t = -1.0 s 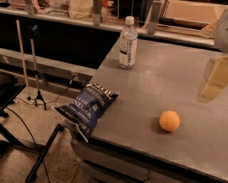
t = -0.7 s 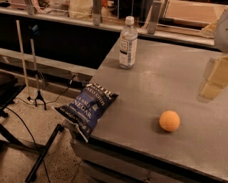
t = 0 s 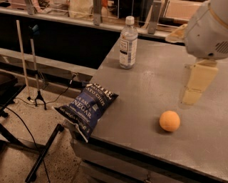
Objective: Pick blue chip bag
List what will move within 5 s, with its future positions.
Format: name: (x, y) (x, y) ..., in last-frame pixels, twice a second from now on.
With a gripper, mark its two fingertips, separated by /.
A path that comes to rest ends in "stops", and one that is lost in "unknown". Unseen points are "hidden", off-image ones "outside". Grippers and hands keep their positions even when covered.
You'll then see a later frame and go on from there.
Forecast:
blue chip bag: (87, 109) (87, 109) (87, 109) (87, 109) (87, 109) (87, 109) (87, 109) (87, 109) (84, 109) (86, 100) (88, 91)
robot gripper: (166, 39)/(185, 107) (107, 55)/(142, 123) (89, 60)/(130, 126) (84, 59)/(129, 123) (79, 63)/(129, 115) (73, 73)/(127, 115) (67, 84)/(121, 117) (64, 92)/(111, 120) (70, 98)/(98, 119) (74, 89)/(97, 109) (78, 79)/(97, 100)

